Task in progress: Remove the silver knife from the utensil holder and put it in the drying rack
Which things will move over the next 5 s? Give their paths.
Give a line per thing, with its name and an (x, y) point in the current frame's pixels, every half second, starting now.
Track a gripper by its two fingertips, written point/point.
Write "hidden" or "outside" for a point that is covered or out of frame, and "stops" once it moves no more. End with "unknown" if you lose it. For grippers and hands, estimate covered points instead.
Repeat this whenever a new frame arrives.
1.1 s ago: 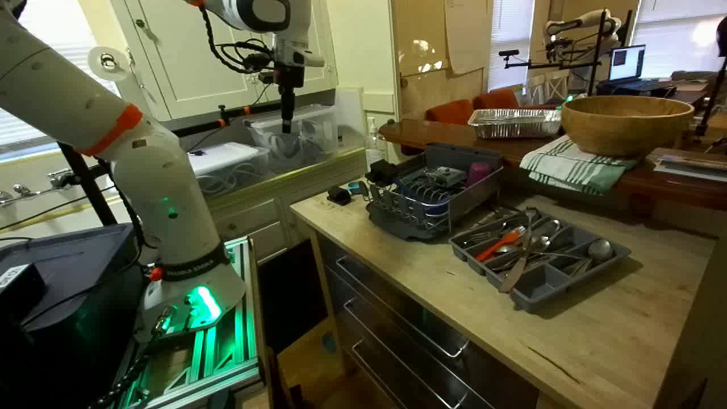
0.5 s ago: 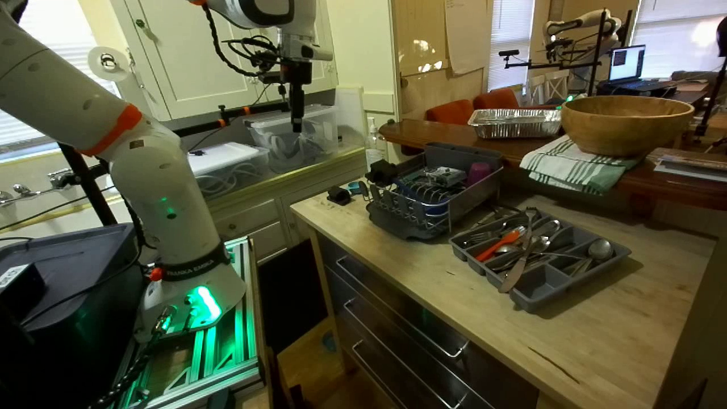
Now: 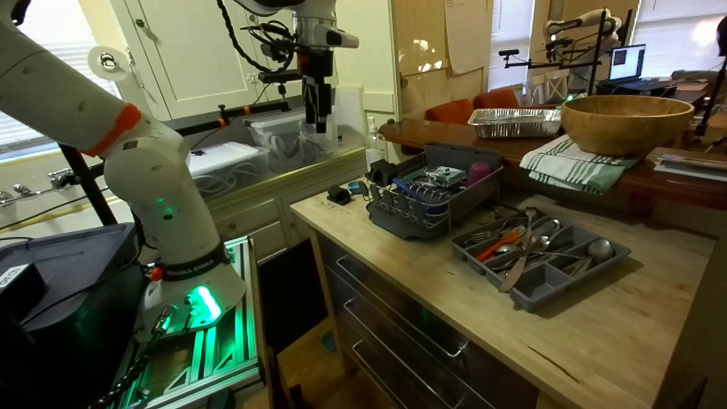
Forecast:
gripper: (321, 134)/(311, 126) (321, 134)/(311, 126) (343, 153)/(322, 142) (396, 178)/(367, 157) (429, 182)/(403, 160) (465, 193)/(426, 173) (535, 236)/(486, 216) (545, 259)/(499, 238) (535, 261)/(490, 242) (548, 271)/(500, 259) (559, 268)/(510, 259)

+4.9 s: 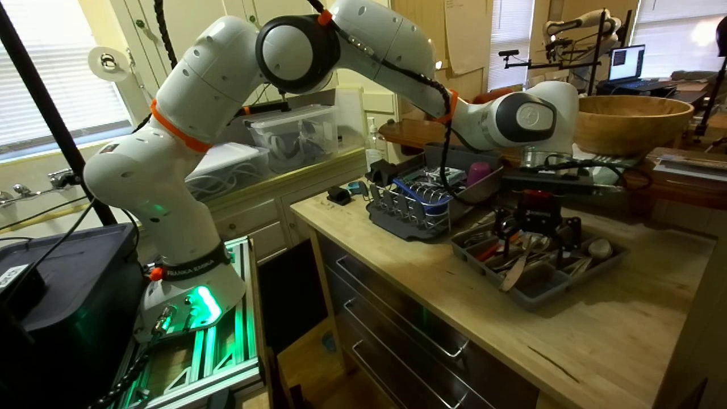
silver knife: (521, 254) (523, 254) (524, 255) (524, 256) (524, 260) (525, 264) (526, 264) (530, 240) (516, 217) (500, 194) (483, 172)
gripper: (557, 270)/(508, 260) (560, 256)/(514, 252) (562, 255)/(518, 255) (552, 257)/(517, 259) (538, 256)/(514, 258) (531, 261)/(514, 262) (528, 264)/(520, 265) (533, 240)/(525, 241) (517, 199)/(510, 201) (494, 177)/(488, 180) (487, 172)/(481, 175)

